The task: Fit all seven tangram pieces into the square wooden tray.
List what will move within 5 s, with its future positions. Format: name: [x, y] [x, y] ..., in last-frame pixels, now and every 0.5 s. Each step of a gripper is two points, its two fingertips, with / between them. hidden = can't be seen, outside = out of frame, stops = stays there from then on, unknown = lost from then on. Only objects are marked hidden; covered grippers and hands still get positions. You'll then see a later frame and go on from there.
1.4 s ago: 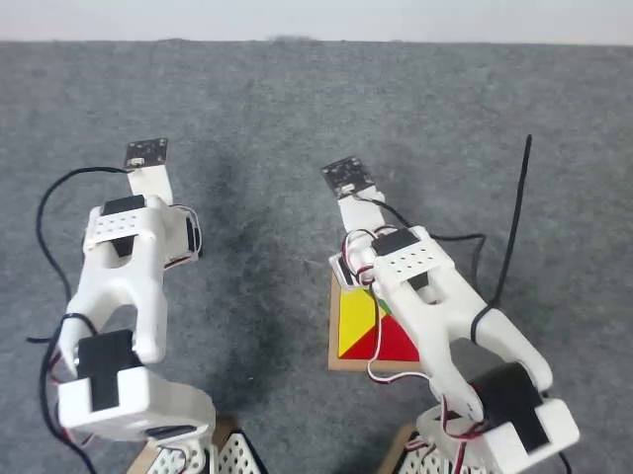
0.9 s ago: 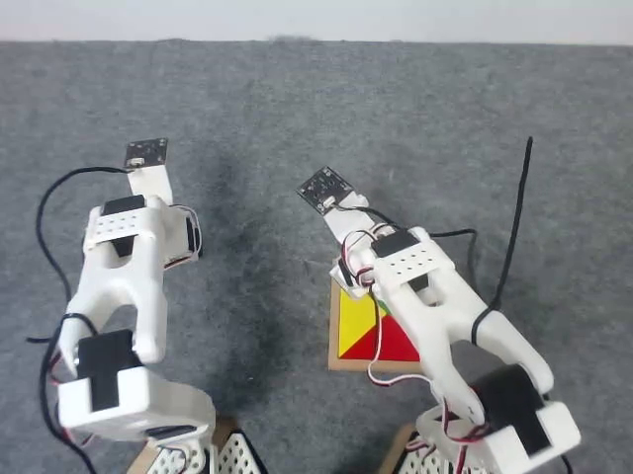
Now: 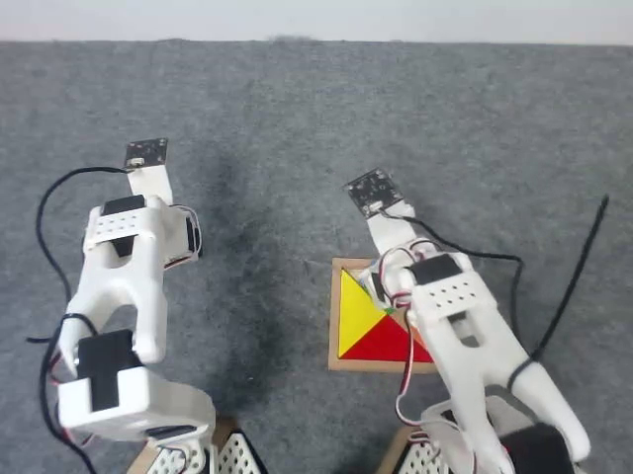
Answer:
small blue triangle piece: hidden [374, 279] [374, 281] [370, 280] [364, 280] hidden hidden hidden [363, 273] stops
right gripper: [374, 281]/[387, 275] [386, 279]/[398, 275] [382, 276]/[393, 271] [377, 281]/[388, 276] [371, 289]/[381, 283] [364, 298]/[375, 292] [367, 304]/[377, 297] [374, 296]/[385, 289] [382, 289]/[393, 282] [395, 289]/[406, 283] [410, 291]/[421, 286]

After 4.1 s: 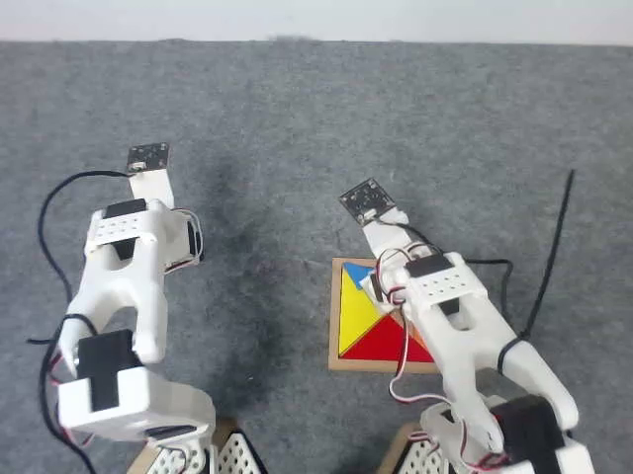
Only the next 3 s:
left gripper: [181, 251]/[167, 253] [179, 247]/[160, 250] [176, 243]/[153, 247] [215, 241]/[180, 249] [202, 260]/[174, 267] [205, 294]/[178, 298] [205, 294]/[178, 298]
right gripper: [384, 287]/[395, 280] [398, 289]/[409, 283] [412, 291]/[424, 286] [465, 333]/[477, 330] [473, 346]/[485, 344] stops

